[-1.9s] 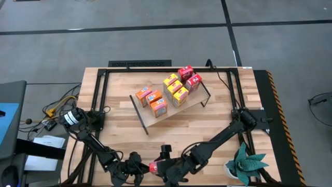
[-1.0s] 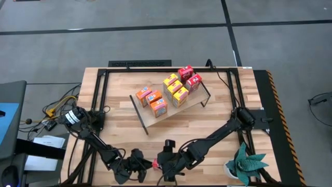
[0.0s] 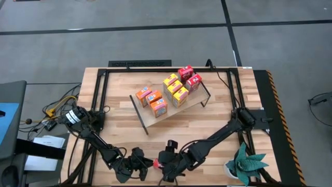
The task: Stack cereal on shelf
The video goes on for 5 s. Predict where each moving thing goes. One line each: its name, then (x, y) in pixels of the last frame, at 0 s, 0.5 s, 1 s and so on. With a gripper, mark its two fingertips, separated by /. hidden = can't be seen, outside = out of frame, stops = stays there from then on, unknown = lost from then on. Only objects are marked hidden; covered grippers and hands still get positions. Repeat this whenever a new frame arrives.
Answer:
red cereal box: (159, 164) (159, 164) (159, 164) (159, 164) (159, 164) (159, 165) (159, 166) (159, 166) (171, 147) (184, 128) (195, 110)
robot's left gripper: (154, 162)/(154, 164) (154, 162)/(154, 164) (154, 162)/(154, 164) (154, 162)/(154, 164) (154, 161)/(155, 163) (154, 161)/(155, 163) (155, 161)/(156, 163) (155, 161)/(156, 163) (155, 161)/(156, 163) (155, 159)/(155, 161) (145, 143)/(145, 145)
robot's right gripper: (159, 167)/(161, 155) (159, 169)/(161, 156) (157, 168)/(160, 155) (158, 168)/(161, 156) (158, 169)/(161, 156) (159, 170)/(161, 158) (160, 173)/(162, 161) (160, 172)/(162, 161) (162, 169)/(163, 163) (172, 151)/(172, 145) (197, 110)/(198, 104)

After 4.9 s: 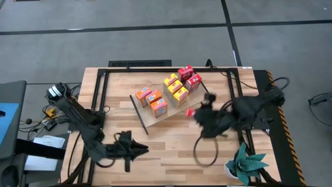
red cereal box: (193, 113) (203, 99) (204, 94) (199, 94) (196, 94) (196, 91) (196, 90) (197, 89) stops
robot's left gripper: (148, 147)/(149, 150) (135, 129)/(135, 133) (135, 113)/(135, 116) (139, 103)/(139, 105) (139, 102)/(140, 104) (139, 102)/(140, 104) (139, 101)/(140, 104) (139, 102)/(140, 104) (138, 101)/(140, 103) stops
robot's right gripper: (192, 118)/(193, 112) (209, 92)/(210, 85) (208, 97)/(207, 91) (202, 94)/(201, 88) (199, 93)/(197, 87) (199, 92)/(197, 84) (199, 92)/(197, 82) (203, 88)/(201, 79) (206, 93)/(205, 93) (200, 89)/(200, 88) (202, 89)/(202, 88)

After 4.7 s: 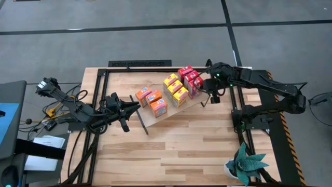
robot's left gripper: (139, 101)/(140, 104) (135, 98)/(136, 100) (120, 95)/(121, 97) (105, 110)/(103, 112) (114, 120)/(112, 123) (121, 128)/(119, 130) (124, 129)/(123, 130) stops
robot's right gripper: (200, 89)/(200, 88) (206, 85)/(206, 84) (228, 82)/(229, 81) (243, 82)/(243, 81) (219, 98)/(219, 97) (212, 110)/(211, 109) (212, 120)/(211, 118) (210, 121)/(209, 120) stops

